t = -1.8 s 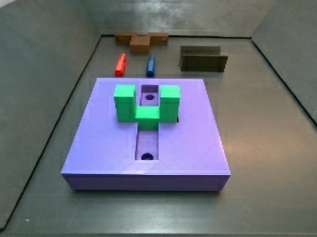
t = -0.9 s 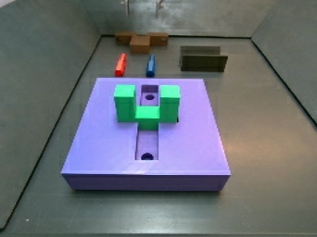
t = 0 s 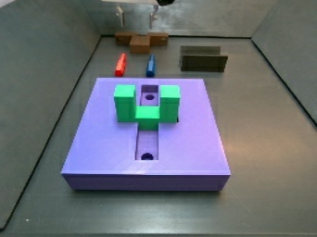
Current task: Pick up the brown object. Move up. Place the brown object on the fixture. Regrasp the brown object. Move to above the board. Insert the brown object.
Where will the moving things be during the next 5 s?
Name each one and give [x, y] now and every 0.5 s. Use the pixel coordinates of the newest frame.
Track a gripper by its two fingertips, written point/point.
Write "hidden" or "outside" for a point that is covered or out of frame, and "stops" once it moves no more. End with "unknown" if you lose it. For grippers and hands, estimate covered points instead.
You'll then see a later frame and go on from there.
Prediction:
brown T-shaped block: [141, 42] [141, 42] [141, 42] [141, 42] [141, 42] [140, 41] [140, 41] [139, 40] [139, 35] [140, 31] [142, 24]
gripper: [149, 26]/[123, 24] [153, 35]/[127, 33] [154, 40]/[128, 38] [153, 44]/[128, 41] [153, 48]/[128, 45] [153, 49]/[127, 47] [145, 48]/[134, 47] [144, 47]/[132, 46] [144, 47]/[133, 45] [144, 36]/[132, 35] [146, 30]/[134, 29]

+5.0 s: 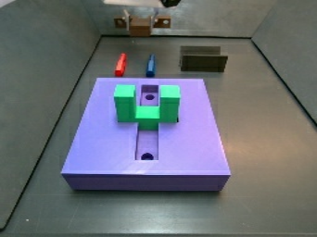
brown T-shaped block: [142, 24] [152, 23] [163, 22] [175, 22] [184, 28] [190, 37] [198, 44] [202, 49] [200, 50] [198, 50] [198, 50]
gripper: [146, 30]/[134, 29] [157, 26]/[144, 25] [169, 22]/[156, 22] [182, 16]/[168, 17] [193, 22]/[178, 22] [200, 32]/[185, 31] [210, 42]/[195, 42] [216, 44]/[201, 44] [209, 47]/[194, 46] [220, 42]/[187, 41] [225, 24]/[190, 23]

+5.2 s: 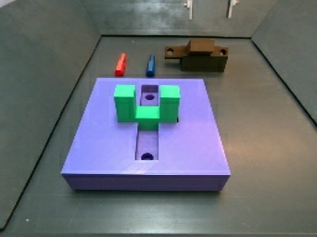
gripper: [228, 16]/[193, 18] [235, 10]/[199, 15] [233, 7]/[198, 11] [233, 19]/[197, 18] [226, 27]/[192, 23] [224, 34]/[191, 32] [223, 39]/[190, 37] [218, 45]/[187, 43] [214, 49]/[184, 47] [207, 48]/[194, 47] [207, 49]/[194, 48]

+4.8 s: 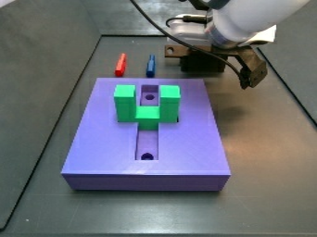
brown T-shaped block: [198, 49] [198, 49] [201, 22] [205, 0] hidden hidden hidden hidden hidden [158, 21] [156, 32]
gripper: [207, 49]/[194, 48] [207, 49]/[193, 48] [210, 38]/[196, 37] outside outside outside outside outside outside outside outside

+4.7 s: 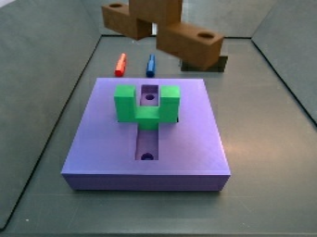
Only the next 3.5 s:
brown T-shaped block: [158, 21] [155, 40] [152, 59] [145, 69] [144, 91] [144, 105] [145, 107] [150, 111]
gripper: outside [161, 7]/outside [153, 36]/[149, 24] [146, 49]/[149, 36] [146, 70]/[149, 57] [146, 86]/[149, 73] [148, 89]/[151, 76] [157, 94]/[157, 81]

